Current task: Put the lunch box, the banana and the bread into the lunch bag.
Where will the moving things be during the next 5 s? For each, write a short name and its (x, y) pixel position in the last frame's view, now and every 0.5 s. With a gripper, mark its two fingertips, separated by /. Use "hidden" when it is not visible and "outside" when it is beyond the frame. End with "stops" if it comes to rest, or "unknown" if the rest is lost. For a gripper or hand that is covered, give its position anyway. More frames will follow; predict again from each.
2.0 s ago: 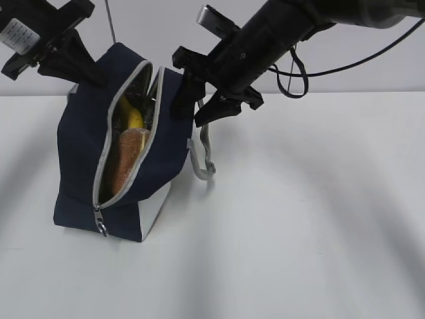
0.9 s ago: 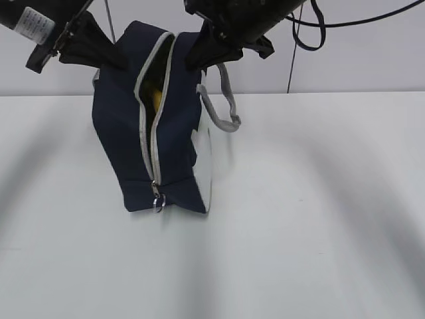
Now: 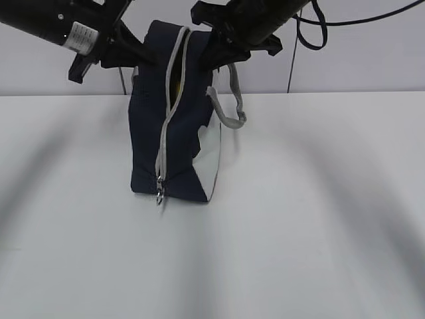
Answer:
navy lunch bag: (174, 116) (175, 120) (174, 120) (179, 121) stops
yellow banana: (177, 93) hidden (173, 132) (185, 109) (189, 101) (189, 101) (189, 101) (189, 101) (189, 101) hidden hidden
robot's left gripper: (157, 61)/(157, 61) (152, 68)/(152, 68) (143, 75)/(148, 70) (109, 65)/(127, 47) (81, 52)/(101, 36) (48, 29)/(70, 14) (43, 38)/(65, 24) (48, 65)/(70, 52) (48, 59)/(70, 47) (44, 59)/(67, 48) (44, 59)/(67, 48)
robot's right gripper: (202, 67)/(202, 67) (208, 74)/(209, 74) (204, 75)/(216, 77) (217, 72)/(241, 71) (214, 32)/(241, 27) (184, 69)/(213, 56) (227, 159)/(253, 143) (225, 196)/(248, 179) (192, 213)/(213, 192) (167, 218)/(183, 200) (162, 211)/(175, 198)

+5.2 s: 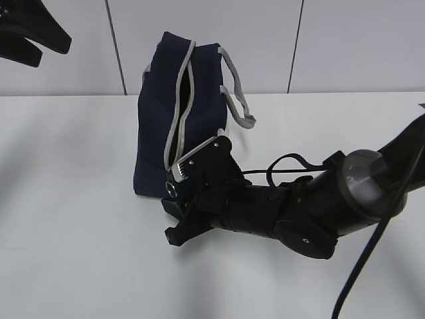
robot's right gripper: (163, 210)/(175, 199) (162, 206)/(173, 196) (168, 199)/(170, 198) (172, 198)/(172, 198) (171, 192)/(171, 192) (177, 199)/(177, 199) (175, 184)/(175, 184) (162, 172)/(162, 172) (160, 149)/(160, 149) (164, 123)/(164, 123) (167, 98)/(167, 98)

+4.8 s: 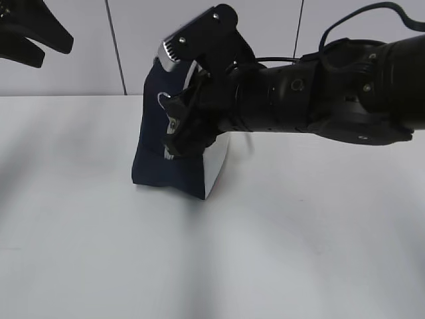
navy lunch bag: (184, 116) (183, 113) (185, 110) (184, 109) (178, 113) (174, 115) (173, 114) (173, 110) stops
robot's left gripper: (46, 59)/(69, 48) (49, 61)/(72, 49) (50, 60)/(73, 48) (56, 65)/(78, 54) (61, 62)/(82, 51) (64, 65)/(84, 54) (75, 74)/(93, 65) (109, 91)/(124, 86) (119, 86)/(131, 85) (131, 94)/(140, 93) (134, 92)/(141, 93)
robot's right gripper: (167, 109)/(167, 109) (169, 90)/(169, 90) (169, 73)/(169, 73) (179, 57)/(179, 57) (153, 58)/(153, 58) (154, 70)/(154, 70) (148, 49)/(148, 49) (147, 39)/(147, 39) stops

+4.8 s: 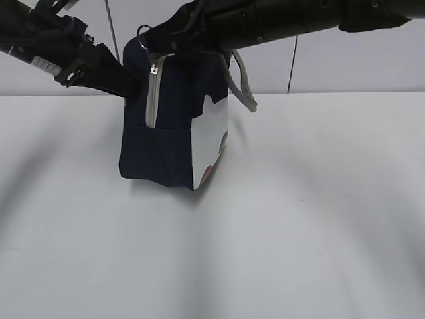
navy lunch bag: (175, 110) (174, 111) (174, 111) (174, 111) (174, 111) (175, 112) (176, 114) (175, 118) (173, 122) stops
robot's left gripper: (133, 92)/(142, 92) (127, 97)/(135, 98) (124, 86)/(132, 92) (131, 80)/(137, 86) (135, 91)/(141, 97) (141, 88)/(145, 91) (142, 96)/(142, 96) (139, 102)/(139, 102) (133, 113)/(133, 113) (135, 117)/(135, 117) (137, 119)/(137, 120)
robot's right gripper: (148, 39)/(148, 39) (147, 40)/(147, 40) (148, 40)/(148, 40) (148, 40)/(148, 40) (147, 40)/(147, 40) (147, 41)/(147, 41) (147, 42)/(147, 42) (152, 37)/(152, 37) (162, 27)/(162, 27) (171, 14)/(171, 14) (178, 8)/(178, 8)

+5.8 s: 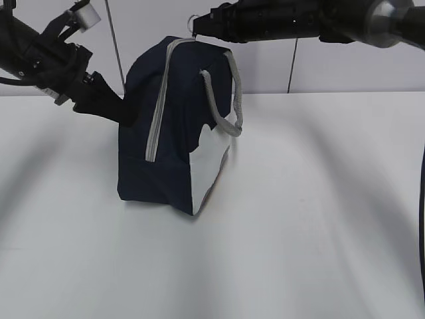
navy lunch bag: (176, 125) (175, 126) (175, 128) (167, 132) stops
robot's left gripper: (136, 121)/(136, 121) (135, 121)/(135, 121) (135, 122)/(135, 122) (105, 72)/(118, 68) (115, 14)/(134, 8) (152, 44)/(169, 39) (165, 46)/(176, 42) (171, 53)/(177, 50) (173, 51)/(174, 51) (174, 46)/(174, 46) (171, 43)/(172, 42)
robot's right gripper: (197, 27)/(197, 27) (204, 38)/(204, 38) (208, 57)/(208, 57) (202, 44)/(202, 44) (200, 45)/(200, 45) (200, 49)/(200, 49) (200, 50)/(200, 50) (200, 50)/(200, 50) (204, 53)/(204, 53) (207, 60)/(207, 60) (208, 75)/(208, 75)

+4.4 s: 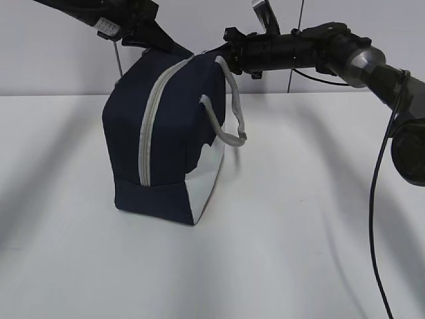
robot's left gripper: (172, 47)/(173, 46) (173, 45)/(173, 44) (170, 42)/(171, 42) (160, 37)/(179, 30) (157, 47)/(175, 41) (135, 40)/(156, 37) outside outside/(21, 30) outside outside outside
robot's right gripper: (207, 60)/(207, 60) (208, 72)/(208, 72) (207, 76)/(208, 77) (202, 62)/(214, 76) (201, 45)/(212, 57) (205, 6)/(221, 19) outside outside (270, 43)/(302, 43) (285, 102)/(318, 89) (336, 141)/(372, 124)

